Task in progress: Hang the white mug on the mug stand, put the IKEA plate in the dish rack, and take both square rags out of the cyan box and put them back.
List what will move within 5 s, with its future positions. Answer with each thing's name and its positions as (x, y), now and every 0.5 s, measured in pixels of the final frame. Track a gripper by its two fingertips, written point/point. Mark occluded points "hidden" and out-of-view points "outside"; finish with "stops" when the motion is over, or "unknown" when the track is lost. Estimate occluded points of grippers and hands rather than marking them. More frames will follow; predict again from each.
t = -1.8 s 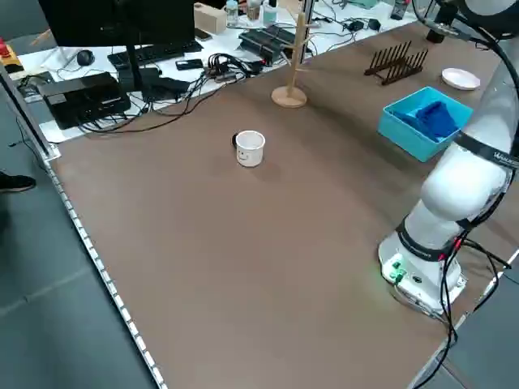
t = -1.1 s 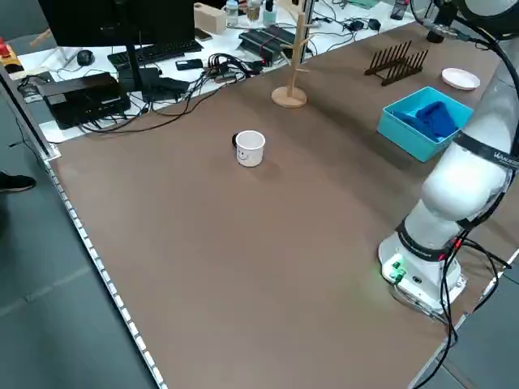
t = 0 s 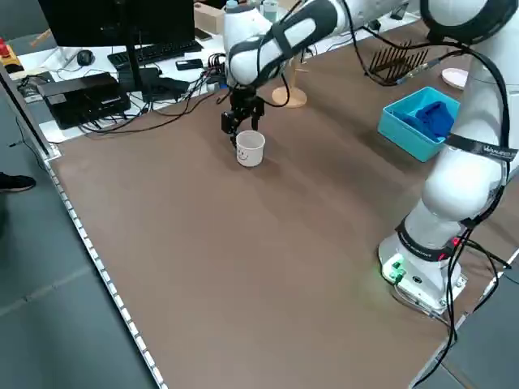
white mug: (249, 148) (249, 141) (248, 133) (251, 123) (263, 99) (276, 76) (284, 62) stops
pale pink plate: (461, 79) (459, 78) (458, 77) (457, 77) hidden hidden hidden hidden hidden hidden (410, 52)
robot's left gripper: (254, 128)/(234, 139) (250, 145)/(235, 155) (241, 148)/(240, 149) (244, 112)/(243, 112) (262, 69)/(261, 70) (273, 60)/(271, 61) (275, 54)/(274, 55) (276, 54)/(274, 54) (280, 55)/(279, 56) (283, 59)/(281, 59) (289, 48)/(275, 52)
robot's right gripper: (464, 37)/(459, 43) (460, 60)/(455, 66) (457, 67)/(453, 73) (454, 70)/(453, 71) (458, 63)/(458, 63) (477, 18)/(477, 18) outside outside outside outside (443, 1)/(443, 1)

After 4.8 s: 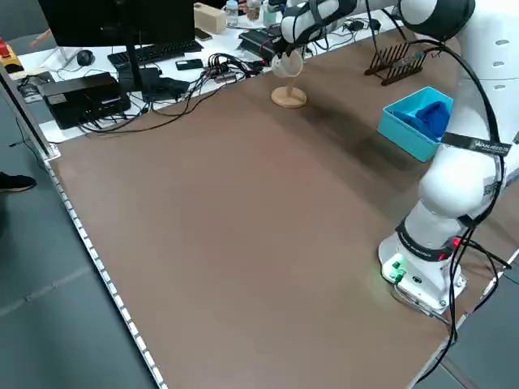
pale pink plate: (408, 55) (414, 47) (420, 38) (421, 37) (420, 41) (418, 43) (417, 46) (416, 47) hidden hidden hidden
robot's left gripper: (287, 53)/(279, 55) (291, 41)/(269, 47) (294, 30)/(271, 38) (343, 28)/(318, 35) (391, 57)/(367, 62) (420, 87)/(396, 93) (422, 114)/(401, 117) (420, 118)/(400, 122) (422, 120)/(403, 123) (419, 130)/(403, 133) (408, 130)/(406, 130)
robot's right gripper: outside/(446, 0) (440, 2)/(440, 3) (437, 9)/(436, 9) (433, 18)/(432, 18) (431, 22)/(430, 23) (431, 24)/(427, 30) (436, 15)/(422, 33) (433, 10)/(417, 25) (437, 2)/(419, 13) outside outside

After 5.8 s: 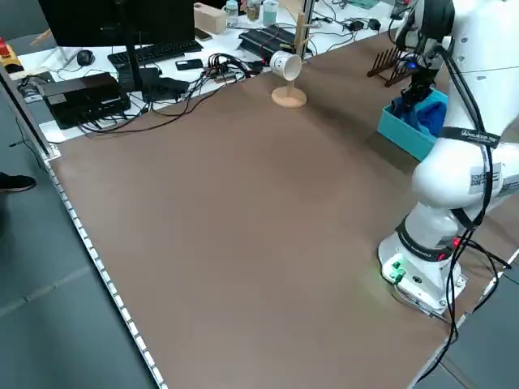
blue rag with grey edging: (407, 114) (395, 90) (377, 76) (337, 107) (297, 139) (278, 157) (260, 176) (268, 169) (283, 156) (298, 143) (271, 166)
robot's left gripper: (408, 112)/(407, 112) (412, 87)/(411, 87) (378, 62)/(378, 62) (334, 89)/(333, 89) (296, 128)/(296, 129) (286, 146)/(285, 146) (262, 166)/(261, 166) (232, 189)/(231, 189) (257, 167)/(256, 167) (300, 135)/(299, 135) (289, 145)/(288, 145)
robot's right gripper: outside outside outside outside outside/(462, 6) (442, 37)/(443, 44) (444, 69)/(444, 78) (447, 90)/(447, 101) (443, 101)/(442, 112) (438, 109)/(437, 117) (437, 83)/(436, 83)

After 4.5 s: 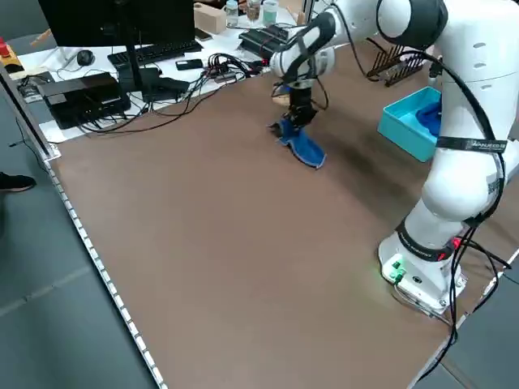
blue rag with grey edging: (298, 143) (271, 166) (244, 189) (257, 173) (297, 130) (336, 86) (367, 89) (396, 102) (418, 113) (414, 118) (410, 122)
deep blue rag: (436, 119) hidden hidden hidden hidden (459, 66) (455, 70) (450, 74) (447, 73) (450, 50) (454, 27)
robot's left gripper: (300, 135)/(299, 135) (289, 145)/(288, 145) (243, 177)/(242, 178) (230, 184)/(229, 184) (263, 118)/(261, 118) (332, 74)/(331, 74) (389, 66)/(388, 66) (422, 86)/(421, 86) (422, 109)/(421, 109) (426, 100)/(411, 103) (401, 57)/(383, 62)
robot's right gripper: (438, 109)/(437, 117) (437, 83)/(436, 83) (452, 31)/(451, 31) (454, 37)/(454, 37) (450, 57)/(449, 57) (462, 55)/(462, 55) (466, 60)/(466, 60) (445, 67)/(445, 67) (442, 70)/(442, 70) (462, 61)/(462, 61) (475, 13)/(475, 13)

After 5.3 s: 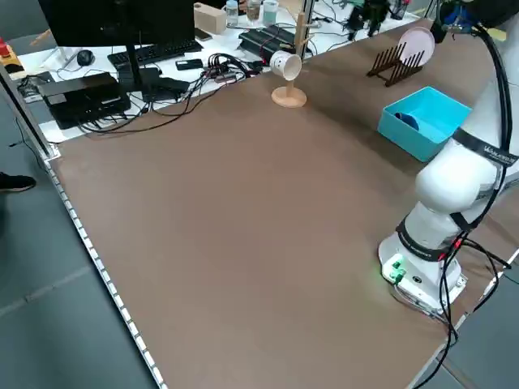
deep blue rag: (456, 14) (453, 20) (452, 36) (451, 61) (449, 85) (447, 94) (443, 105) (438, 117) (435, 122) stops
robot's left gripper: (371, 37)/(352, 41) (338, 6)/(316, 11) outside outside outside/(291, 4) outside/(289, 2) outside/(289, 1) stops
robot's right gripper: outside outside (464, 13)/(464, 13) (457, 53)/(456, 53) (456, 76)/(456, 76) (455, 80)/(455, 80) (457, 84)/(453, 87) (453, 56)/(439, 60) (454, 8)/(439, 8) outside outside

